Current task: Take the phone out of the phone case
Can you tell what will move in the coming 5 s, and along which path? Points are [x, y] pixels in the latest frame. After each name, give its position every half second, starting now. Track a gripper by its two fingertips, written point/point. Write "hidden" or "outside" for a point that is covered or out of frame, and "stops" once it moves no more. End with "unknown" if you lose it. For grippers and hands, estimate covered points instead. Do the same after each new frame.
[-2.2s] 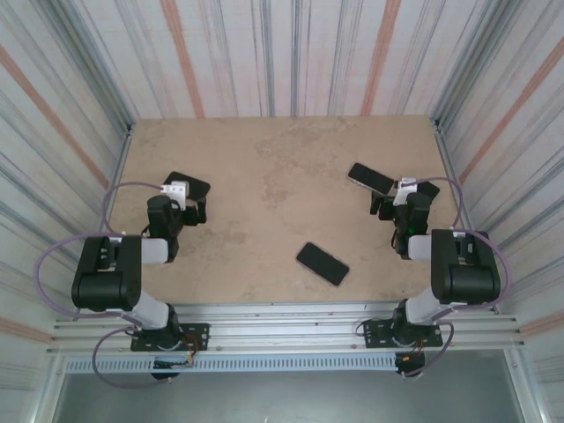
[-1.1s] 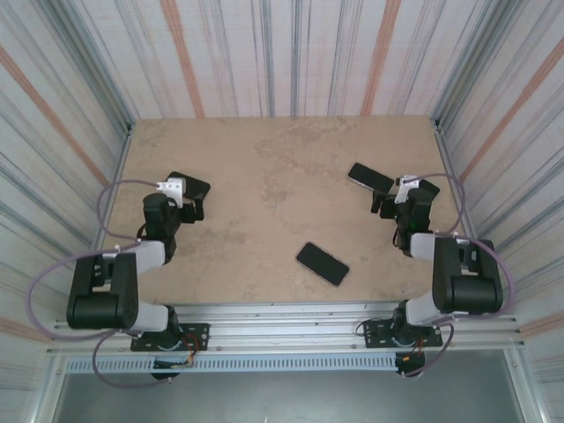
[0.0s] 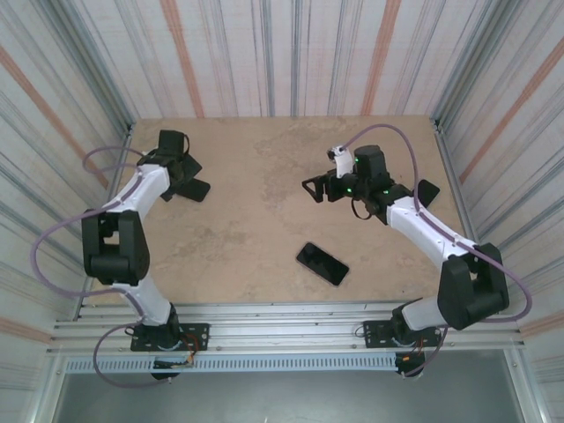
black smartphone: [187, 186] [187, 186] [187, 186] [187, 187] [187, 188] [194, 185] [217, 173] [243, 176] [249, 176] [259, 163] [269, 149]
black phone case: [187, 186] [187, 186] [187, 186] [187, 187] [187, 188] [194, 185] [217, 173] [243, 176] [249, 176] [259, 164] [269, 150]
robot's left gripper: [169, 190]/[190, 169] [176, 190]/[193, 169] [176, 194]/[192, 173] [176, 198]/[192, 178] [178, 196]/[190, 181] [182, 191]/[196, 175] [206, 174]/[225, 161] [231, 174]/[252, 165] [238, 172]/[259, 163] [233, 162]/[259, 150] [253, 138]/[266, 130]
robot's right gripper: [304, 184]/[327, 175] [280, 188]/[301, 177] [276, 187]/[297, 177] [278, 184]/[299, 175] [278, 184]/[300, 176] [275, 180]/[295, 174] [263, 182]/[281, 181] [256, 186]/[265, 187] [255, 182]/[256, 182] [263, 176]/[264, 176] [273, 164]/[273, 165]

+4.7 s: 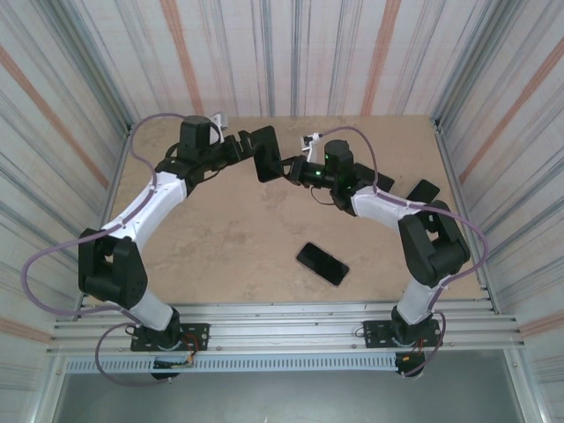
black smartphone: [267, 153] [270, 145] [275, 136] [276, 134] [277, 130] [279, 130] [283, 129] stops
black phone case: [267, 154] [270, 145] [275, 136] [276, 134] [277, 131] [279, 131] [283, 129] stops
robot's left gripper: [238, 152]/[259, 141] [263, 134]/[270, 127] [268, 123]/[270, 120] [272, 118]/[272, 117] [270, 113]/[271, 112] [269, 119]/[269, 117] [271, 117]/[272, 115] [272, 115]/[272, 113] [273, 115]/[273, 114] stops
robot's right gripper: [271, 166]/[272, 167] [277, 159]/[277, 160] [281, 148]/[281, 149] [282, 151]/[282, 152] [288, 156]/[290, 159] [283, 164]/[286, 166] [286, 160]/[287, 162] stops

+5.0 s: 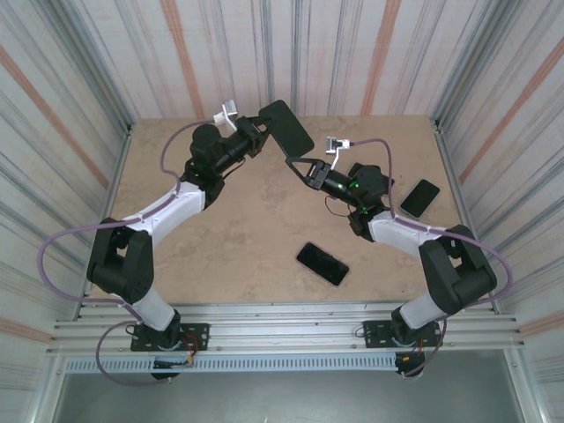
black smartphone: [286, 130] [294, 133] [295, 132] [292, 137] [292, 145] [291, 146] [290, 147] [289, 147] [288, 147] [292, 149] [291, 138]
black phone case: [286, 130] [294, 134] [295, 133] [292, 137] [292, 145] [291, 146] [290, 147] [289, 147] [288, 147] [292, 149] [291, 138]
robot's left gripper: [275, 118]/[275, 117] [280, 123]/[280, 121] [287, 120]/[287, 118] [289, 119]/[290, 120] [291, 129]/[291, 131] [290, 129]/[290, 130] [289, 129]/[289, 130] [288, 131]/[288, 133] [288, 130]/[288, 131] [292, 133]/[292, 134] [283, 116]/[283, 115]
robot's right gripper: [287, 160]/[287, 161] [292, 167]/[293, 167] [306, 163]/[309, 162] [308, 183]/[313, 173] [302, 181]/[303, 173] [298, 183]/[298, 178] [296, 183]/[295, 181] [294, 183]/[294, 180] [295, 177]/[296, 175] [297, 166]/[301, 157] [308, 163]/[313, 156]

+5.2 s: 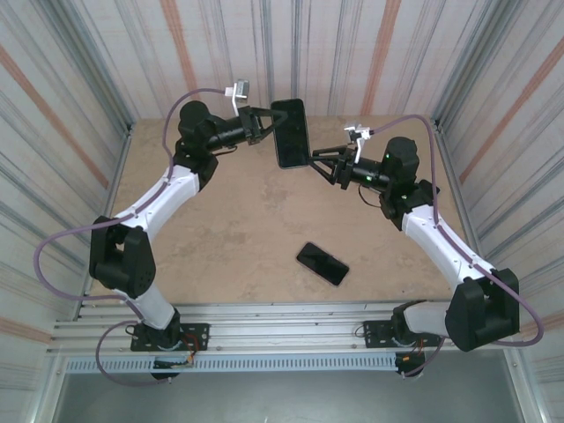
black smartphone: [291, 134] [290, 130] [290, 130] [292, 129] [294, 128] [297, 130] [302, 135] [307, 138] [310, 140] stops
black phone case: [291, 134] [290, 130] [290, 130] [292, 130] [294, 129] [297, 131] [302, 136] [307, 139] [310, 142] stops
robot's left gripper: [285, 115]/[285, 115] [284, 112]/[284, 111] [284, 112]/[284, 111] [288, 112]/[288, 111] [287, 111]/[287, 110] [288, 116]/[288, 112] [291, 135]/[292, 118] [295, 166]/[299, 149] [308, 170]/[312, 156] [310, 169]/[313, 156] [313, 171]/[316, 159]
robot's right gripper: [309, 160]/[313, 154] [315, 155]/[319, 151] [312, 157]/[316, 152] [306, 159]/[309, 154] [302, 147]/[303, 148] [304, 146]/[304, 147] [306, 152]/[306, 152] [313, 152]/[313, 153] stops

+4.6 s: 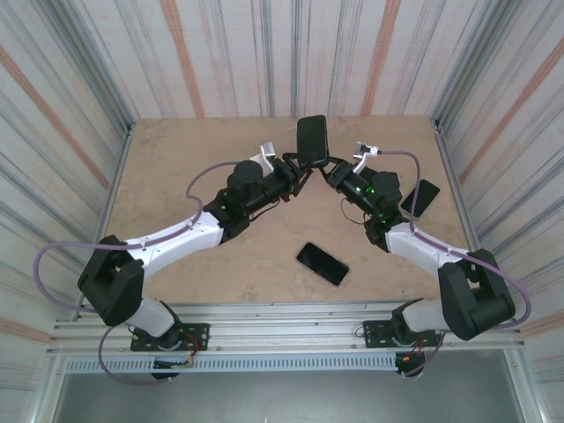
black smartphone: [312, 141] [312, 142] [313, 142] [313, 143] [320, 141] [322, 142] [308, 146] [298, 143] [284, 141] [260, 145] [223, 167]
black phone case: [312, 143] [312, 143] [313, 144] [313, 145] [320, 143] [322, 145] [308, 151] [297, 149] [297, 149] [300, 154] [265, 171]
robot's left gripper: [310, 169]/[314, 156] [314, 170]/[316, 159] [310, 167]/[313, 155] [311, 166]/[313, 155] [315, 159]/[315, 154] [320, 155]/[320, 153] [303, 159]/[304, 158] [296, 161]/[296, 159] [311, 164]/[312, 163] [258, 159]/[258, 157] [222, 180]/[222, 178]
robot's right gripper: [315, 156]/[315, 156] [315, 156]/[315, 156] [314, 157]/[314, 157] [315, 157]/[315, 158] [319, 158]/[319, 158] [325, 160]/[326, 160] [312, 166]/[313, 167] [299, 166]/[300, 166] [298, 162]/[298, 163] [300, 169]/[301, 169] [267, 184]/[267, 184]

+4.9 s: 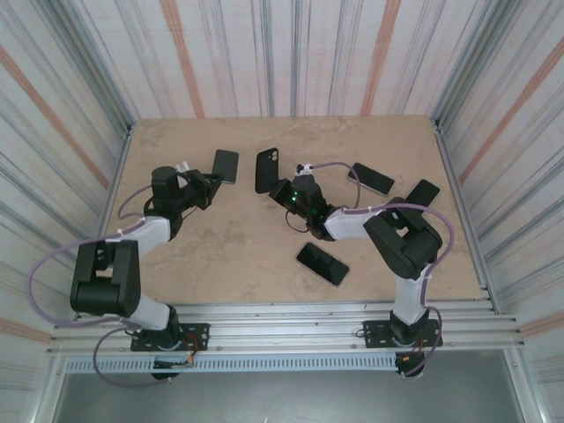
black smartphone: [225, 167] [213, 171] [207, 175] [207, 179] [208, 183] stops
black phone case: [267, 171] [250, 171] [240, 172] [236, 176] [233, 179] stops
robot's left gripper: [223, 177]/[223, 176] [212, 185]/[212, 183] [207, 188]/[208, 187] [205, 196]/[206, 186] [203, 203]/[205, 186] [201, 205]/[204, 187] [197, 204]/[202, 184] [191, 192]/[199, 170] [225, 195]/[236, 176] [244, 195]/[256, 177] [251, 196]/[263, 179]
robot's right gripper: [269, 183]/[270, 183] [252, 181]/[253, 181] [241, 188]/[241, 188] [237, 187]/[238, 188] [234, 189]/[235, 190] [231, 190]/[236, 194] [230, 189]/[243, 193] [231, 184]/[253, 185] [273, 221]/[299, 210] [311, 257]/[338, 244] [309, 261]/[335, 250]

